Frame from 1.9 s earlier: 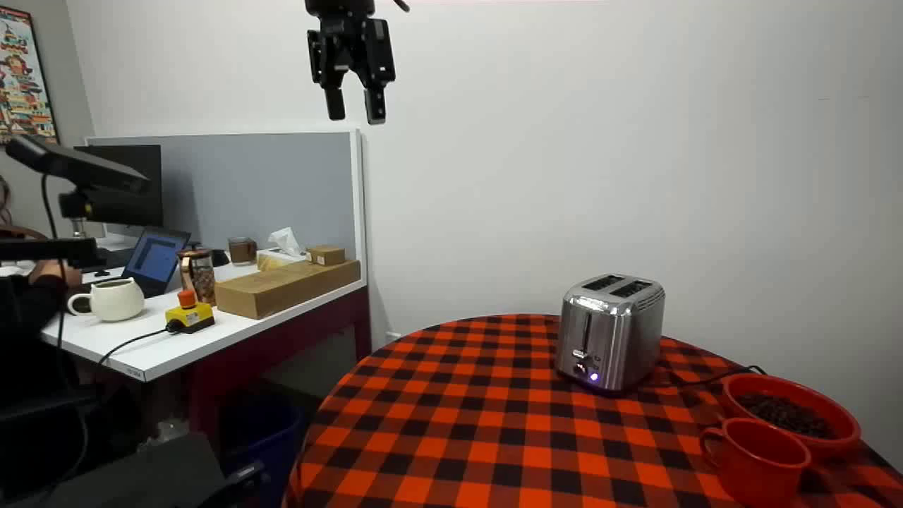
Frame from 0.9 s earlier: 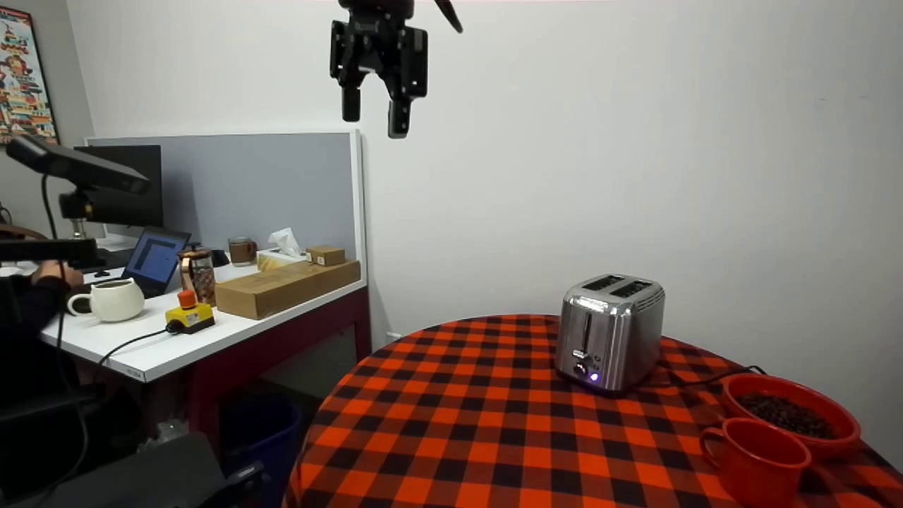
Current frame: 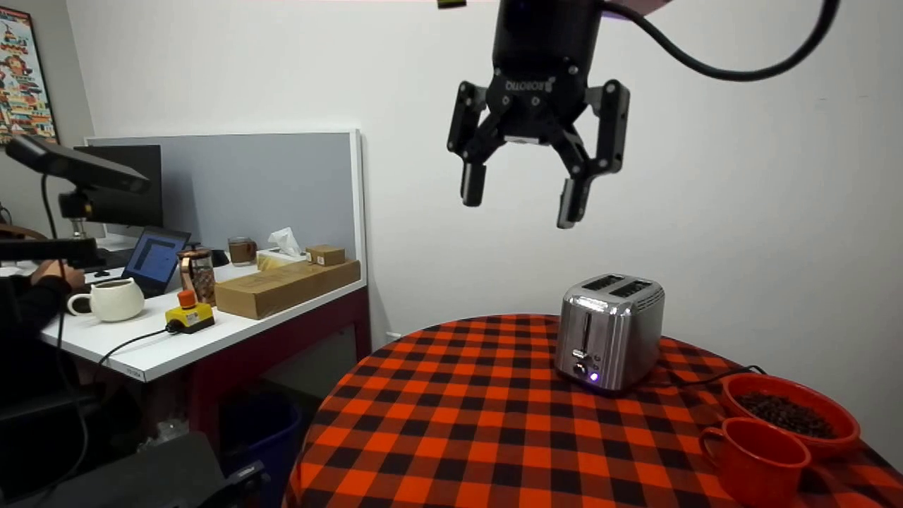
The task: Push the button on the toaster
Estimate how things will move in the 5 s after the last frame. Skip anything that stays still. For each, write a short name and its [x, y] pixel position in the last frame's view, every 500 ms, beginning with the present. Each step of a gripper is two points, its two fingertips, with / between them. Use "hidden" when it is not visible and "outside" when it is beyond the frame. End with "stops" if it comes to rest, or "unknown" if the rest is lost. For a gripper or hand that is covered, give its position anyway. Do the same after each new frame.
gripper: [564, 229]/[477, 210] [674, 294]/[570, 290] [723, 332]/[627, 337] [706, 369]/[624, 361] [684, 387]/[614, 376] [672, 388]/[608, 377] [670, 386]/[608, 374] [681, 401]/[615, 392] [667, 372]/[607, 368] [652, 383]/[596, 376] [661, 397]/[606, 389]

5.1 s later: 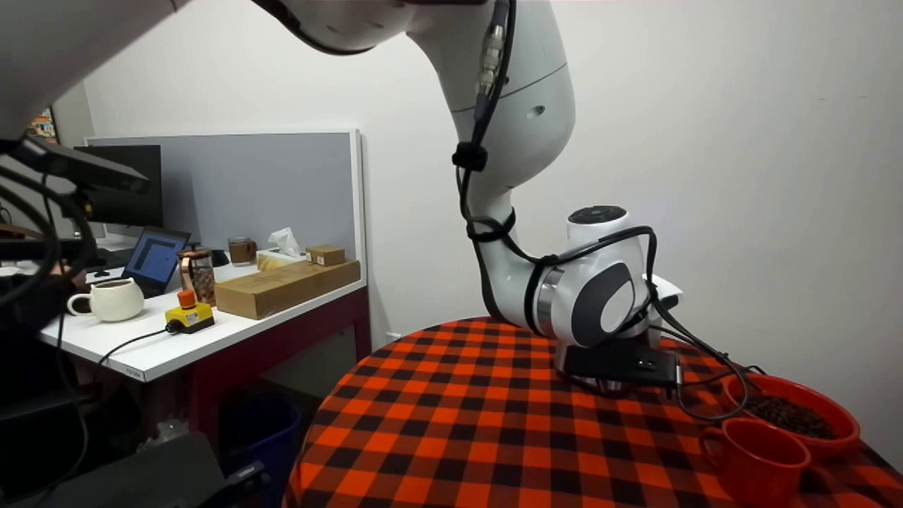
gripper: [660, 397]/[605, 388] [654, 390]/[603, 382] [653, 391]/[602, 383] [650, 391]/[600, 383] [650, 387]/[600, 378] [645, 389]/[596, 376] [646, 392]/[597, 377] [646, 392]/[597, 377] [651, 397]/[601, 382] [651, 393]/[601, 379] [625, 365]/[580, 346]

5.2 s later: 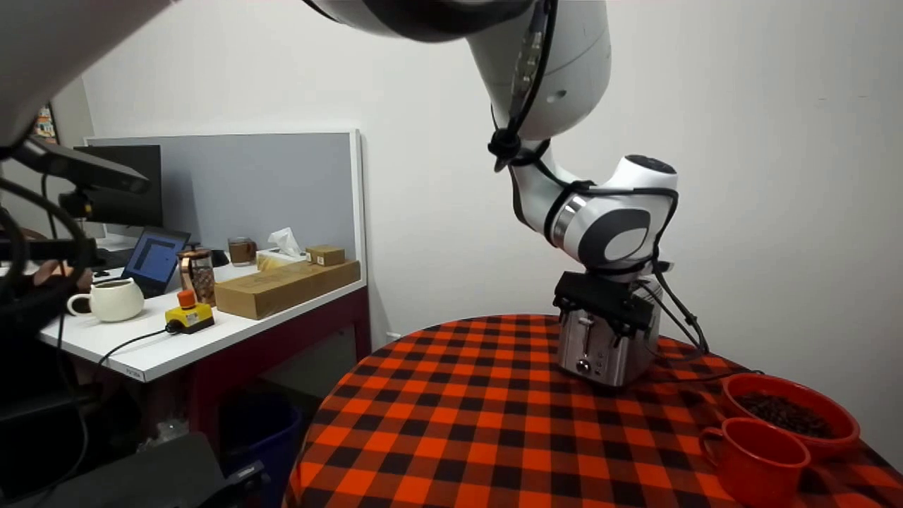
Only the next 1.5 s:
gripper: [610, 348]/[566, 328] [564, 310]/[521, 287] [538, 286]/[487, 272] [540, 258]/[482, 254]

